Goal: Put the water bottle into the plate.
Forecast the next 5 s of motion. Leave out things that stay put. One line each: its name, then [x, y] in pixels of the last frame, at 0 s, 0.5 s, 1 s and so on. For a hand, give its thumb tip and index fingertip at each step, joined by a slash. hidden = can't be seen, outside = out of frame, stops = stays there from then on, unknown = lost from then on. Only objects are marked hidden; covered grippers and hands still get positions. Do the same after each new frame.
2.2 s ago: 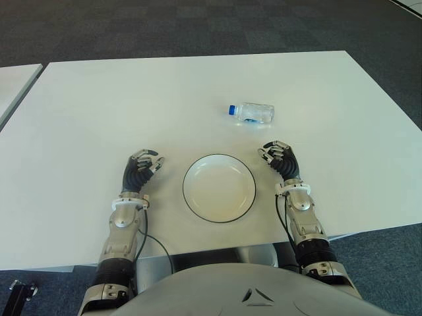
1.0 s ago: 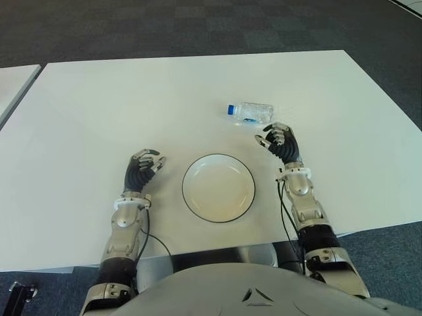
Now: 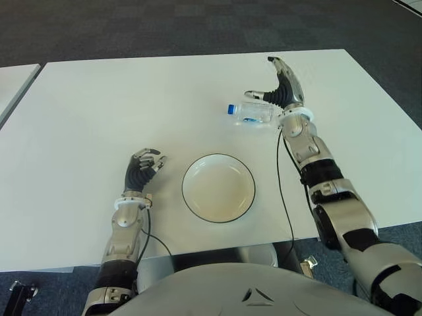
left robot hand: [166, 157]/[161, 153] [165, 156]/[160, 152] [164, 157]/[159, 153] [163, 158]/[158, 154] [161, 159]/[156, 154] [158, 161]/[153, 156] [156, 163]/[150, 158] stops
right robot hand: [245, 93]/[268, 59] [241, 81]/[261, 51] [240, 95]/[255, 69] [244, 110]/[255, 88] [252, 124]/[261, 102] [255, 134]/[266, 111] [256, 140]/[268, 116] [256, 140]/[268, 116] [257, 140]/[267, 115] [261, 132]/[267, 106] [266, 118]/[266, 92]

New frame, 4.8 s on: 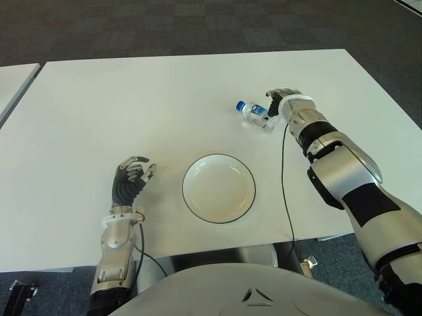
clear water bottle with blue cap: [258, 116] [260, 113] [262, 112] [264, 111] [266, 111] [266, 111] [266, 111] [266, 111] [269, 111] [272, 112] [272, 113]
left robot hand: [155, 165]/[149, 161] [154, 163]/[148, 159] [151, 166]/[145, 162] [147, 169]/[141, 165] [142, 173]/[136, 168] [138, 176]/[131, 171] [136, 176]/[129, 172] [134, 176]/[127, 171] stops
right robot hand: [266, 120]/[266, 94] [267, 116]/[265, 90] [262, 120]/[262, 93] [257, 125]/[258, 97] [253, 127]/[256, 98] [250, 124]/[258, 97] [248, 119]/[259, 94] [249, 115]/[262, 92] [251, 113]/[266, 91] [254, 114]/[270, 98] [254, 117]/[271, 100]

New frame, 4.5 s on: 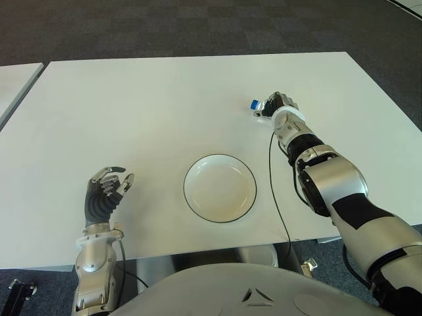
right robot hand: [254, 114]/[270, 98] [254, 117]/[271, 100] [253, 119]/[272, 102] [253, 122]/[272, 105] [255, 125]/[271, 105] [254, 126]/[271, 105] [251, 125]/[272, 104] [248, 125]/[273, 104] [247, 122]/[272, 102] stops

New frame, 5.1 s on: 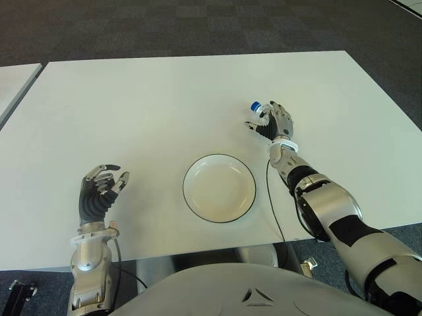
clear water bottle with blue cap: [268, 118] [266, 119] [265, 120] [260, 123] [255, 127] [252, 130] [256, 131] [260, 131] [267, 132] stops
right robot hand: [245, 123]/[270, 102] [248, 112]/[271, 97] [251, 101]/[271, 93] [246, 110]/[267, 100] [242, 118]/[262, 107] [239, 126]/[259, 114] [246, 132]/[263, 115] [252, 138]/[266, 117] [261, 142]/[271, 118] stops

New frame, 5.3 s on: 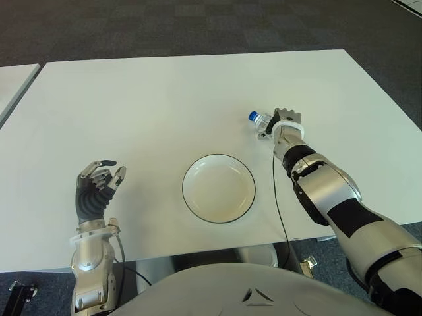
clear water bottle with blue cap: [267, 127] [260, 122] [259, 118] [258, 98] [241, 78] [225, 93] [210, 108] [208, 135] [219, 157] [226, 171] [228, 178]
left robot hand: [124, 167]/[117, 163] [125, 166]/[118, 162] [128, 165]/[121, 162] [131, 163]/[124, 159] [133, 162]/[126, 158] [134, 160]/[127, 157] [135, 159]/[128, 155] [135, 159]/[128, 155] stops
right robot hand: [258, 137]/[273, 115] [247, 129]/[269, 113] [245, 125]/[268, 110] [242, 106]/[266, 89] [224, 88]/[247, 65] [211, 107]/[227, 78] [198, 125]/[206, 91] [204, 155]/[200, 118] [220, 176]/[210, 140] [229, 191]/[218, 154] [230, 199]/[220, 160]

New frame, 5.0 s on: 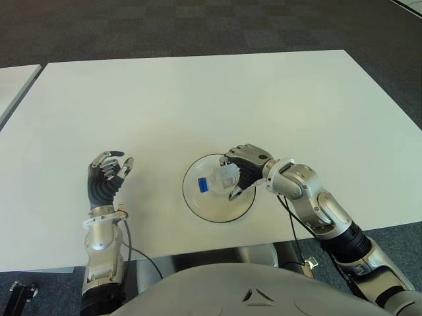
clear water bottle with blue cap: [228, 178] [220, 182] [216, 189] [218, 188] stops
left robot hand: [132, 158]/[125, 154] [132, 158]/[125, 154] [133, 158]/[125, 153] [133, 158]/[125, 154] [133, 159]/[125, 154] [133, 158]/[126, 154] [133, 158]/[126, 153] [133, 157]/[127, 153] [134, 156]/[128, 152] [136, 155]/[129, 151] [141, 157]/[135, 152]
right robot hand: [230, 199]/[220, 160] [219, 205]/[200, 159] [212, 209]/[194, 161] [206, 208]/[190, 160] [201, 206]/[187, 159] [206, 195]/[197, 146] [217, 177]/[217, 126] [229, 161]/[238, 110] [246, 152]/[261, 110] [260, 145]/[281, 110] [254, 147]/[270, 121]

